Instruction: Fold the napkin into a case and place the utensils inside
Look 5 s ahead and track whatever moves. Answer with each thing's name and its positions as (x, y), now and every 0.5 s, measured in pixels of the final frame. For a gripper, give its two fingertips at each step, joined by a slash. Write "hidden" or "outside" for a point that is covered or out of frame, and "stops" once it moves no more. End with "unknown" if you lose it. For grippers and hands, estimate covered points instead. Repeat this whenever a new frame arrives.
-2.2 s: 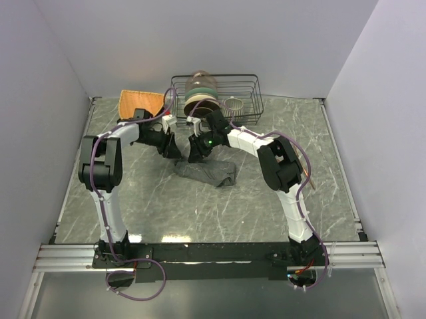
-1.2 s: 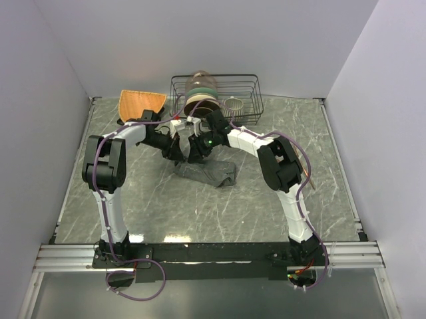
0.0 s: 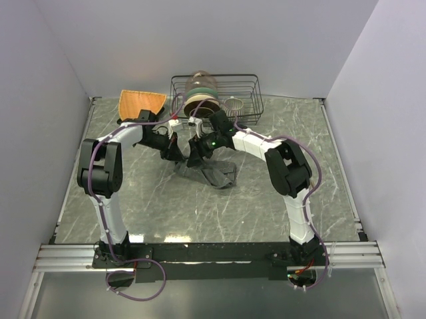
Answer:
robot's left gripper: (185, 160)/(185, 160) (184, 160)/(184, 160) (184, 160)/(184, 160) (184, 160)/(184, 160) (184, 161)/(184, 161) (176, 149)/(179, 153) (181, 153)/(184, 158) (181, 156)/(184, 160) (182, 159)/(182, 159) (183, 158)/(183, 158) (183, 163)/(183, 163)
robot's right gripper: (187, 166)/(192, 160) (186, 165)/(190, 160) (188, 164)/(189, 163) (188, 166)/(189, 164) (188, 165)/(189, 165) (189, 169)/(189, 169) (191, 173)/(191, 173) (191, 174)/(191, 174) (190, 166)/(190, 166) (192, 171)/(192, 171) (190, 168)/(190, 168)

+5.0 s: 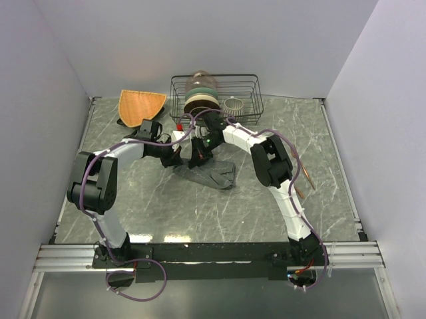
gray cloth napkin: (208, 173) (207, 170) (206, 169) (204, 167) (203, 166) stops
robot's right gripper: (190, 168)/(190, 168) (190, 166)/(190, 166) (190, 165)/(190, 165) (186, 163)/(186, 163) (186, 162)/(186, 162) (183, 158)/(189, 159) (205, 157)/(214, 155) (209, 174)/(215, 170) (209, 158)/(209, 158) (211, 161)/(211, 161) (211, 163)/(211, 163)

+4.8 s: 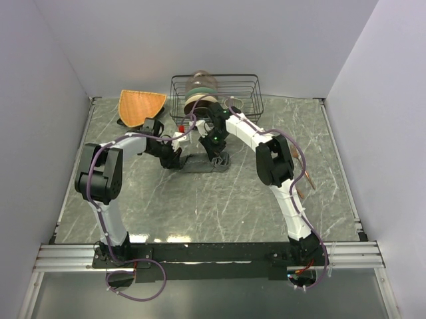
robot's left gripper: (180, 166)/(181, 168) (180, 168)/(180, 168) (178, 171)/(178, 171) (178, 169)/(178, 171) (174, 154)/(177, 161) (174, 153)/(177, 158) (177, 158)/(179, 162) (178, 160)/(179, 162) (178, 160)/(179, 162) (178, 160)/(179, 162) (176, 156)/(179, 161)
robot's right gripper: (211, 162)/(211, 162) (209, 172)/(209, 172) (205, 177)/(205, 177) (211, 167)/(211, 167) (211, 170)/(211, 170) (211, 170)/(211, 170) (210, 170)/(210, 170) (207, 163)/(215, 161) (215, 164)/(222, 162) (218, 167)/(218, 167) (222, 164)/(222, 164)

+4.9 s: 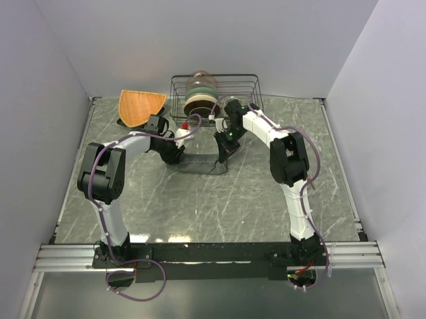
robot's left gripper: (177, 158)/(179, 162) (180, 145)/(183, 153) (182, 155)/(184, 165) (182, 158)/(184, 166) (185, 156)/(185, 157) (185, 158)/(185, 159) (185, 157)/(185, 160) (185, 156)/(185, 160) (182, 151)/(184, 159) (172, 143)/(175, 147) (174, 148)/(176, 150)
robot's right gripper: (221, 162)/(221, 162) (223, 164)/(223, 164) (223, 164)/(223, 164) (223, 164)/(223, 164) (222, 164)/(222, 164) (217, 161)/(226, 159) (206, 144)/(208, 144) (194, 155)/(194, 155) (195, 160)/(195, 160) stops

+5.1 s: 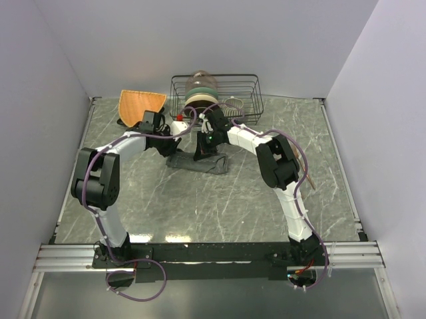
robot's left gripper: (174, 150)/(176, 152) (176, 155)/(177, 157) (175, 154)/(177, 156) (176, 154)/(177, 156) (175, 154)/(176, 156) (175, 154)/(176, 156) (175, 154)/(176, 156) (175, 154)/(176, 156) (173, 152)/(176, 156) (163, 145)/(169, 150) (168, 145)/(172, 149)
robot's right gripper: (195, 159)/(195, 159) (194, 159)/(194, 159) (185, 149)/(186, 149) (183, 151)/(184, 151) (183, 148)/(183, 148) (184, 148)/(185, 148) (183, 150)/(184, 151) (186, 158)/(186, 159) (183, 157)/(183, 157) stops

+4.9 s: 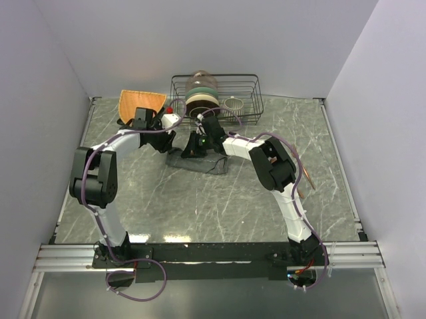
robot's left gripper: (166, 143)/(172, 148) (172, 151)/(172, 151) (176, 159)/(176, 159) (168, 154)/(172, 159) (173, 145)/(177, 151) (173, 152)/(175, 154) (172, 149)/(175, 154) (174, 151)/(174, 151) (175, 151)/(175, 151) (174, 157)/(174, 157) (173, 156)/(174, 156)

